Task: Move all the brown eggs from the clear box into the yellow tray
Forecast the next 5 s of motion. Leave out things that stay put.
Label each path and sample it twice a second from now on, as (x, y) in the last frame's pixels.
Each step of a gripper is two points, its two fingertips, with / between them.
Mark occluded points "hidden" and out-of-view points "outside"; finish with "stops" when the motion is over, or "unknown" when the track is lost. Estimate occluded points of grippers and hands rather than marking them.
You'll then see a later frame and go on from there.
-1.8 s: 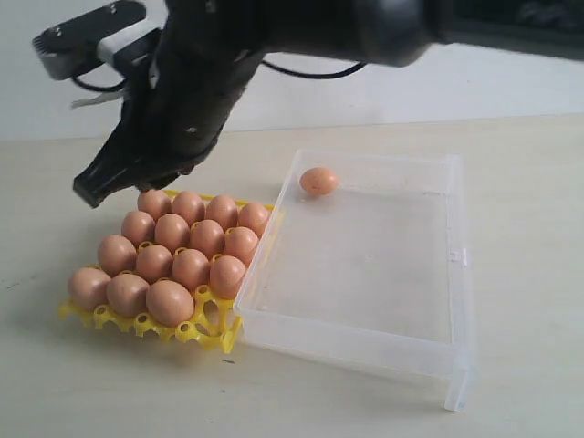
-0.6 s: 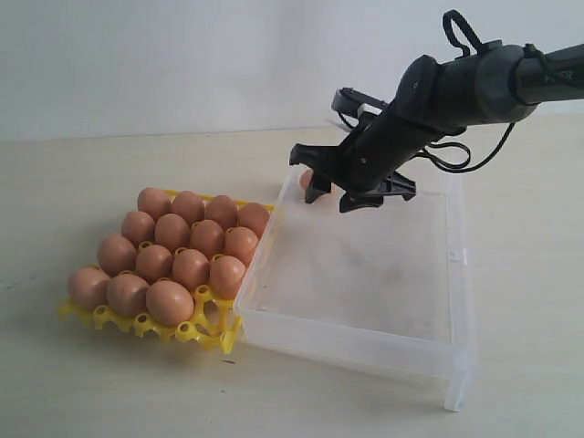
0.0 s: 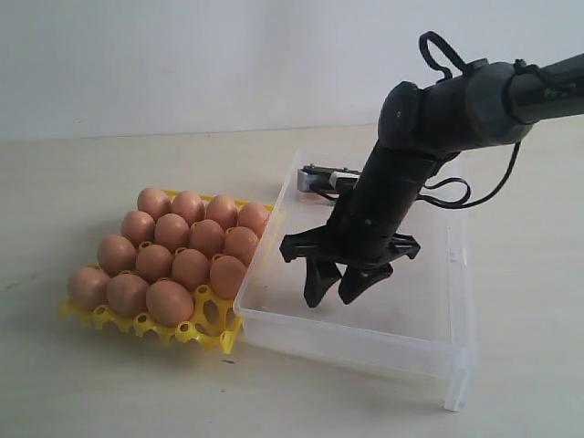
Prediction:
brown egg: hidden (313, 193) (304, 220) (300, 237) (301, 238) (299, 238) (302, 238) (309, 239) (310, 238) (305, 198) hidden
clear plastic box: (360, 269) (363, 288) (366, 297) (368, 303) stops
robot's right gripper: (308, 298)/(343, 297) (347, 348)/(387, 342) (339, 277)/(377, 273) (324, 231)/(361, 231) (302, 220)/(341, 228) (293, 220)/(330, 233) (292, 215)/(327, 229) (290, 226)/(325, 240) (294, 226)/(325, 237) (298, 171)/(332, 176) (203, 178)/(246, 169)

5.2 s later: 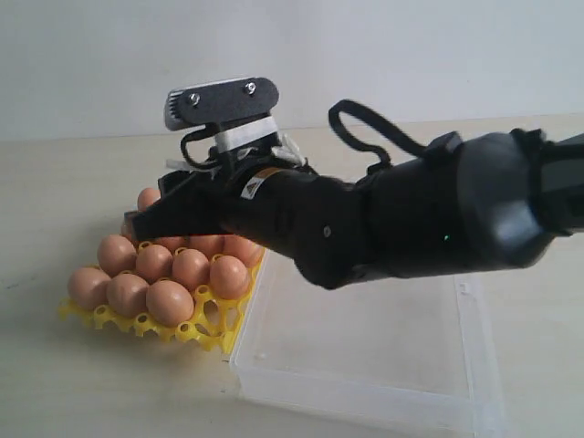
robot's right gripper: (164, 186)/(210, 173) (158, 246)/(201, 227) (161, 267)/(204, 250) (166, 280)/(209, 266) (181, 294)/(224, 282) (178, 284)/(222, 273) (172, 277)/(225, 264) (163, 213)/(216, 195) (332, 144)/(333, 144) (429, 101)/(429, 101) (506, 80)/(506, 80)

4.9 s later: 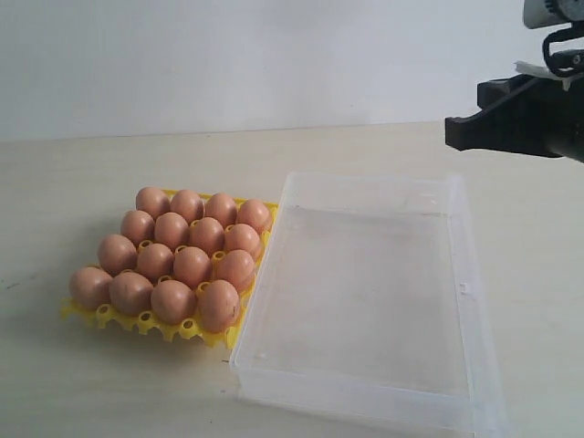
robot's right gripper: (486, 89)/(486, 89) (555, 101)/(555, 101) outside outside outside outside outside outside stops

